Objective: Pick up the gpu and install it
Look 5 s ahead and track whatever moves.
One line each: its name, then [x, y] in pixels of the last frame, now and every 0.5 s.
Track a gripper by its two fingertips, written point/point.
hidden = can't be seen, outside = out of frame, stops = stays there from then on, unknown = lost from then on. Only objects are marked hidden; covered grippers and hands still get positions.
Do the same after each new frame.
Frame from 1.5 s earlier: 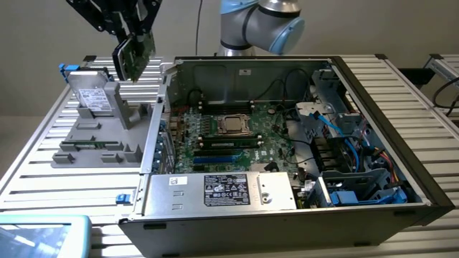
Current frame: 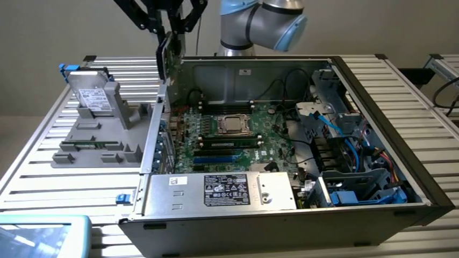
green graphics card with black cooler: [171, 56] [184, 59] [197, 62] [211, 65] [224, 70] [236, 74] [244, 77] [245, 78] [245, 79] [245, 81] [244, 84]
gripper: [177, 50]/[166, 50] [191, 53]/[180, 53] [204, 58]/[193, 57] [216, 62]/[206, 62] [229, 68]/[219, 67] [241, 72]/[231, 72] [248, 76]/[239, 76] [248, 76]/[239, 76] [248, 76]/[239, 76] [249, 79]/[239, 79] [247, 82]/[238, 82]

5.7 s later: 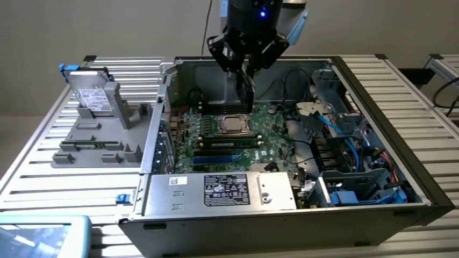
green graphics card with black cooler: [242, 85] [241, 84] [239, 84] [238, 84] [237, 84] [235, 84] [234, 85] [232, 85] [230, 85] stops
gripper: [246, 83]/[236, 84] [244, 83]/[235, 84] [243, 82]/[235, 84] [242, 82]/[234, 84] [241, 82]/[233, 85] [240, 83]/[232, 86] [239, 83]/[232, 86] [238, 83]/[231, 87] stops

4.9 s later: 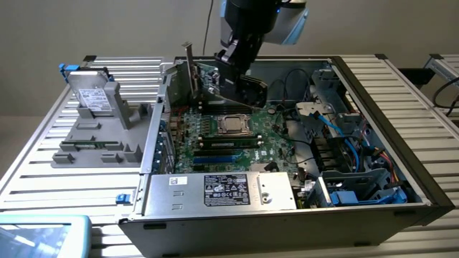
green graphics card with black cooler: [228, 86] [227, 87] [225, 88] [224, 89] [224, 90] [223, 91] [223, 91] [223, 92] [223, 94] [222, 97] [222, 100]
gripper: [235, 85]/[231, 90] [234, 85]/[231, 90] [234, 86]/[231, 91] [233, 86]/[231, 92] [232, 87]/[231, 93] [232, 88]/[232, 94] [232, 88]/[232, 94] [232, 89]/[232, 95] [232, 92]/[232, 98] [231, 94]/[231, 100] [231, 98]/[231, 104]

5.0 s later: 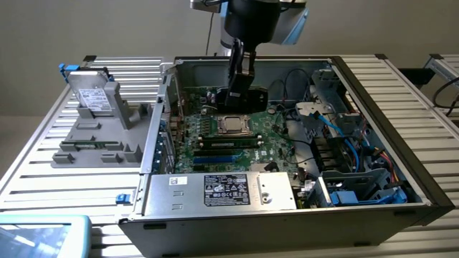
green graphics card with black cooler: [222, 100] [221, 104] [220, 108] [219, 111] [219, 115] [218, 118] [217, 121] [216, 123] stops
gripper: [231, 98]/[231, 104] [230, 101]/[230, 107] [230, 105]/[230, 111] [230, 108]/[230, 114] [228, 110]/[228, 116] [227, 114]/[227, 120] [226, 118]/[226, 124] [226, 120]/[226, 127] stops

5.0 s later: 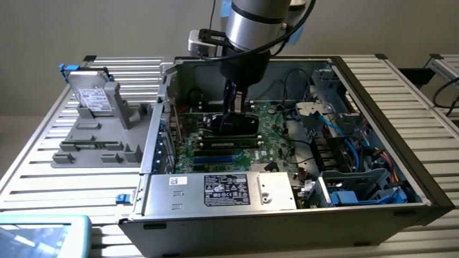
green graphics card with black cooler: [214, 125] [214, 129] [214, 135] [213, 140] [212, 143] [211, 145] [210, 146] [209, 146] stops
gripper: [225, 122]/[225, 128] [224, 125]/[224, 132] [224, 132]/[224, 138] [223, 137]/[223, 144] [222, 140]/[222, 147] [221, 141]/[221, 148] [220, 142]/[220, 149] [219, 143]/[219, 150] stops

